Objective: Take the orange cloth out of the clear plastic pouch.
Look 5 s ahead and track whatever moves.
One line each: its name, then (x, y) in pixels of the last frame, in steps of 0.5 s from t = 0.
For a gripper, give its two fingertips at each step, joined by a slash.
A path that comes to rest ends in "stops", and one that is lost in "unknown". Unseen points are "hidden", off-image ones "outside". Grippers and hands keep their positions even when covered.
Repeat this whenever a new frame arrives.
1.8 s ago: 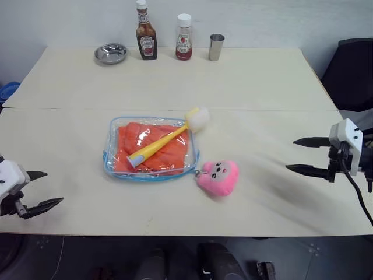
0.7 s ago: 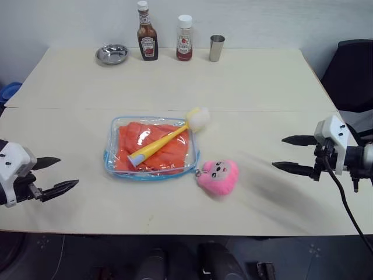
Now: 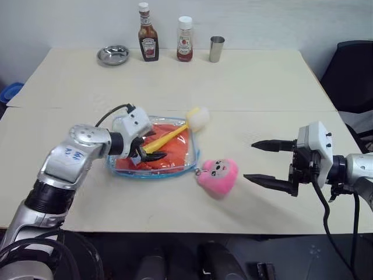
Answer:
yellow sponge brush: (170, 136) (172, 136) (98, 114) (50, 133) (35, 144) stops
pink plush keychain: (218, 177) (218, 177) (218, 177) (218, 177) (218, 177) (218, 177) (218, 177) (218, 177) (213, 184) (207, 193) (197, 200)
left gripper: (156, 133)/(167, 154) (155, 142)/(161, 154) (91, 133)/(95, 138) (58, 152)/(62, 153) (74, 131)/(90, 152) (94, 136)/(108, 158) (113, 150)/(120, 168) (132, 164)/(132, 178) (147, 156)/(147, 177) (162, 149)/(163, 173) (177, 158)/(176, 182)
right gripper: (251, 145)/(243, 176) (247, 140)/(240, 173) (234, 137)/(230, 170) (226, 136)/(223, 169) (230, 142)/(227, 173) (235, 149)/(230, 178) (239, 155)/(232, 183) (242, 162)/(234, 188) (231, 175)/(225, 192) (220, 190)/(217, 197) (206, 193)/(204, 209)

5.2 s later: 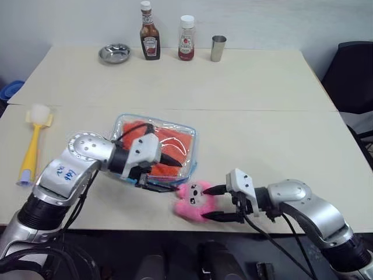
clear plastic pouch with blue trim: (152, 152) (152, 152) (150, 152) (150, 152) (156, 148) (171, 144) (179, 146) (182, 147) (185, 147) (182, 148) (182, 147)
orange cloth: (154, 151) (153, 151) (152, 150) (152, 150) (158, 148) (171, 144) (178, 147) (182, 148) (185, 148) (182, 148) (182, 148)
pink plush keychain: (195, 201) (195, 202) (196, 204) (196, 204) (186, 198) (146, 182) (117, 171) (129, 174) (136, 182) (129, 182) (126, 181)
left gripper: (183, 166)/(180, 189) (190, 192)/(181, 214) (192, 204)/(186, 212) (191, 206)/(187, 210) (176, 198)/(173, 202) (132, 180)/(130, 184) (100, 170)/(101, 178) (115, 152)/(120, 166) (131, 106)/(142, 128) (165, 152)/(156, 174) (159, 156)/(153, 172)
right gripper: (202, 192)/(200, 215) (210, 158)/(211, 182) (197, 157)/(202, 178) (184, 161)/(189, 174) (192, 164)/(194, 166) (208, 160)/(210, 163) (219, 159)/(222, 167) (223, 157)/(226, 177) (231, 159)/(233, 190) (231, 163)/(230, 195) (231, 159)/(228, 190)

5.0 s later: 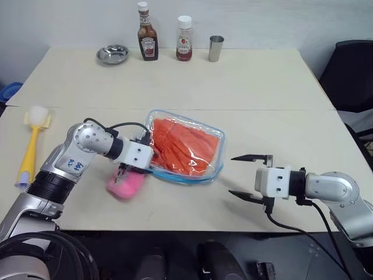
clear plastic pouch with blue trim: (182, 147) (190, 140) (196, 139) (199, 140) (201, 140) (202, 140) (205, 139) (215, 141) (224, 142) (214, 139) (198, 127)
orange cloth: (182, 148) (188, 142) (193, 141) (196, 142) (197, 142) (198, 141) (202, 143) (214, 158) (227, 169) (227, 194) (254, 194)
pink plush keychain: (126, 181) (141, 180) (155, 181) (159, 181) (161, 181) (164, 181) (166, 180) (169, 177) (175, 174) (173, 170) (174, 161)
left gripper: (159, 156)/(153, 172) (173, 152)/(171, 157) (183, 150)/(182, 153) (188, 151)/(187, 154) (192, 150)/(190, 153) (194, 149)/(193, 152) (198, 147)/(196, 150) (209, 143)/(208, 146) (224, 141)/(223, 143) (192, 127)/(191, 129) (174, 131)/(172, 134)
right gripper: (231, 159)/(228, 190) (227, 157)/(223, 190) (217, 155)/(213, 181) (203, 153)/(201, 168) (198, 152)/(195, 164) (195, 155)/(193, 163) (197, 161)/(196, 164) (206, 175)/(206, 178) (214, 184)/(214, 187) (237, 210)/(238, 214) (272, 199)/(274, 202)

